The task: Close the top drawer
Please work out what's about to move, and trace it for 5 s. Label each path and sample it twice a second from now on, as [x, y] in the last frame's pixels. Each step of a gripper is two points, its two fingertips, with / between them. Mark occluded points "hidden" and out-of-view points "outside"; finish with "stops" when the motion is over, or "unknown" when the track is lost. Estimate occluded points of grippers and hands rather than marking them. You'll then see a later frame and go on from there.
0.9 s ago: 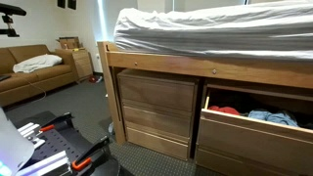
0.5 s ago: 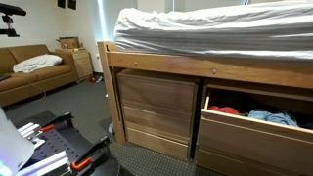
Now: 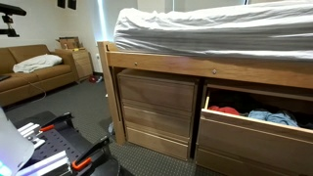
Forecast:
gripper: [73, 9]/[63, 7] [73, 9]/[63, 7] [73, 9]/[63, 7] [74, 9]/[67, 9] [76, 20]/[83, 21] [90, 29]/[97, 28] [137, 80]/[146, 67] [143, 79]/[152, 67] [189, 94]/[192, 78] [196, 105]/[199, 89] [198, 117]/[204, 102]

